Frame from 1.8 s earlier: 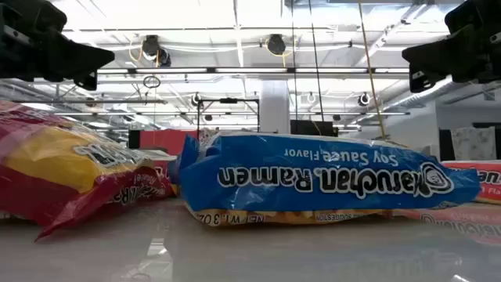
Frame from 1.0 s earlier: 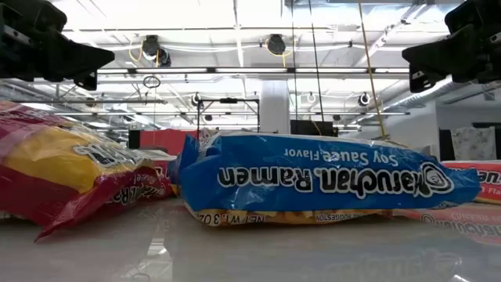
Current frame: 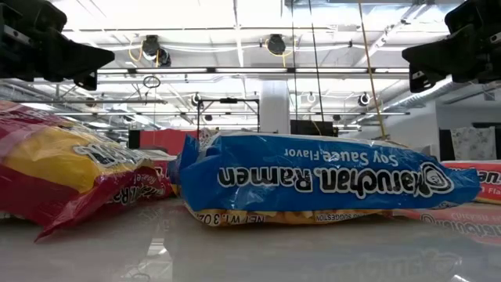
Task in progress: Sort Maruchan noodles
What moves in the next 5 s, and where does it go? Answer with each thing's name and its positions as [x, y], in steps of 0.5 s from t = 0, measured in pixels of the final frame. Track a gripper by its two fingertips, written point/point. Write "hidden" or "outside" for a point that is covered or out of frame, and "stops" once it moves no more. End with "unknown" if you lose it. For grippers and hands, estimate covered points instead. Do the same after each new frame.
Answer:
robot's left gripper: [113, 57]/[113, 57] [113, 57]/[113, 57] [113, 57]/[113, 57] [113, 57]/[113, 57] [113, 57]/[113, 57] [113, 52]/[113, 52] [113, 52]/[113, 52] [112, 45]/[112, 45] outside outside [145, 7]/[145, 7]
robot's right gripper: [406, 61]/[406, 61] [406, 61]/[406, 61] [406, 61]/[406, 61] [406, 60]/[406, 60] [406, 53]/[406, 53] outside outside outside [333, 6]/[333, 6] [375, 85]/[375, 85] [407, 137]/[405, 138]

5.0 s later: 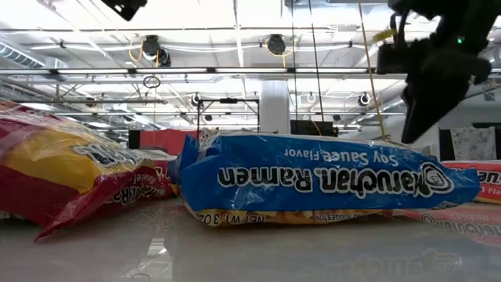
maroon and yellow roast beef ramen packet: hidden hidden hidden hidden [335, 149] [315, 114] [307, 76] [299, 49] [279, 55] [272, 53] [272, 60]
robot's left gripper: [145, 7]/[145, 7] [149, 39]/[149, 39] [156, 34]/[156, 34] [158, 31]/[158, 31] [158, 31]/[158, 31] [162, 29]/[162, 29] [186, 27]/[184, 24] [224, 21]/[218, 2] [253, 45]/[251, 21] [256, 69]/[259, 53] [257, 64]/[258, 58]
robot's right gripper: [407, 137]/[405, 138] [410, 175]/[404, 170] [392, 180]/[386, 174] [379, 168]/[379, 168] [347, 130]/[347, 130] [319, 79]/[319, 79] [313, 37]/[313, 37] [306, 3]/[306, 3] [285, 15]/[285, 15] [280, 14]/[280, 14] [280, 20]/[280, 20]

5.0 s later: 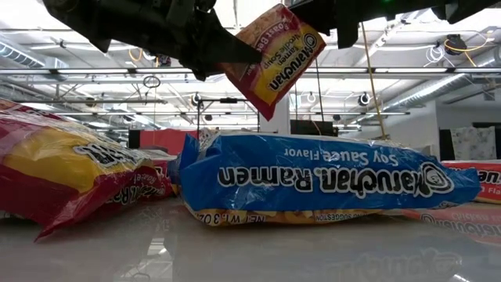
maroon and yellow roast beef ramen packet: [272, 60] [268, 77] [268, 79] [268, 80] [266, 84] [272, 98] [307, 95] [344, 106] [368, 125] [374, 143] [380, 152]
robot's left gripper: [257, 64]/[258, 58] [249, 84]/[250, 83] [247, 87]/[247, 90] [248, 87]/[247, 90] [246, 91]/[245, 93] [233, 94]/[237, 102] [199, 110]/[199, 120] [197, 115]/[195, 124] [203, 114]/[205, 121] [209, 110]/[211, 114] [208, 111]/[210, 116]
robot's right gripper: [280, 20]/[280, 20] [294, 24]/[300, 26] [295, 28]/[298, 42] [274, 70]/[278, 75] [269, 78]/[270, 80] [276, 95]/[277, 96] [311, 83]/[314, 85] [348, 88]/[353, 89] [363, 125]/[369, 126] [367, 141]/[375, 141] [370, 143]/[382, 142]

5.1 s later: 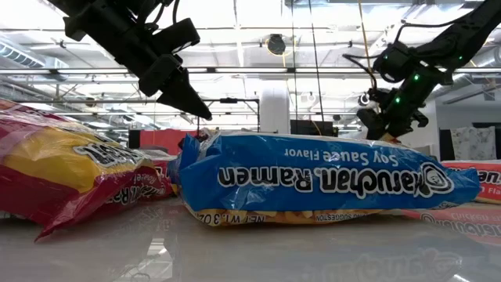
robot's left gripper: [208, 111]/[210, 116] [207, 113]/[208, 118] [207, 115]/[205, 120] [177, 144]/[160, 149] [132, 153]/[110, 156] [65, 148]/[58, 157] [8, 143]/outside outside outside [43, 166]/[43, 166] [86, 140]/[86, 140]
robot's right gripper: [368, 139]/[381, 138] [357, 104]/[369, 105] [336, 24]/[338, 38] [315, 7]/[315, 25] outside/[299, 17] outside/[296, 18] outside/[301, 16] outside/[304, 0] outside/[304, 2] outside/[304, 4] outside/[287, 21]

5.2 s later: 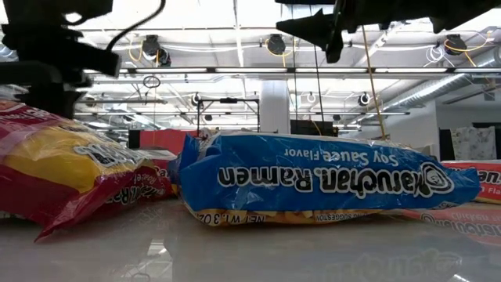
orange and yellow chicken ramen packet: [135, 170] [135, 170] [136, 170] [147, 162] [181, 123] [214, 71] [223, 46] [222, 42] [223, 44] [223, 47] [233, 67]
robot's left gripper: [66, 145]/[65, 146] [60, 177]/[44, 187] [77, 188]/[65, 194] [108, 176]/[108, 176] [151, 103]/[151, 103] [179, 57]/[179, 57] [183, 38]/[183, 38] [180, 30]/[180, 30] [172, 34]/[170, 29] [155, 20]/[147, 7] [181, 11]/outside
robot's right gripper: [275, 2]/[278, 27] outside/[273, 23] [269, 7]/[272, 29] [269, 7]/[272, 29] [270, 10]/[273, 32] [264, 0]/[268, 10] [230, 36]/[243, 26] [229, 55]/[239, 48] [231, 53]/[237, 47] [238, 50]/[241, 50] [246, 67]/[248, 76]

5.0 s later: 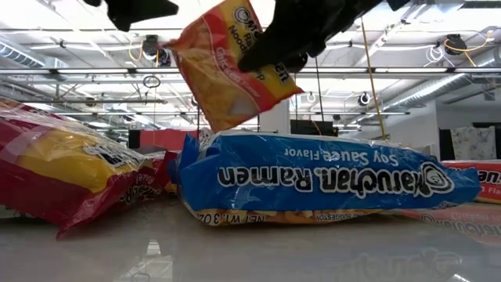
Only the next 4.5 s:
orange and yellow chicken ramen packet: [233, 67] [237, 71] [238, 72] [240, 74] [237, 72] [199, 41] [164, 47] [143, 65] [142, 90] [141, 114]
robot's left gripper: [181, 11]/outside [216, 50]/[215, 29] [217, 71]/[215, 57] [219, 73]/[218, 67] [217, 68]/[216, 61] [181, 37]/[179, 28] [158, 31]/[159, 24] [125, 60]/[132, 59] [126, 81]/[134, 80] [135, 109]/[143, 108]
robot's right gripper: [246, 67]/[248, 76] [248, 71]/[249, 81] [248, 73]/[250, 82] [248, 75]/[251, 84] [260, 42]/[264, 56] [323, 17]/[325, 30] [328, 9]/[327, 23] outside/[318, 11] outside/[316, 7] outside/[317, 11]

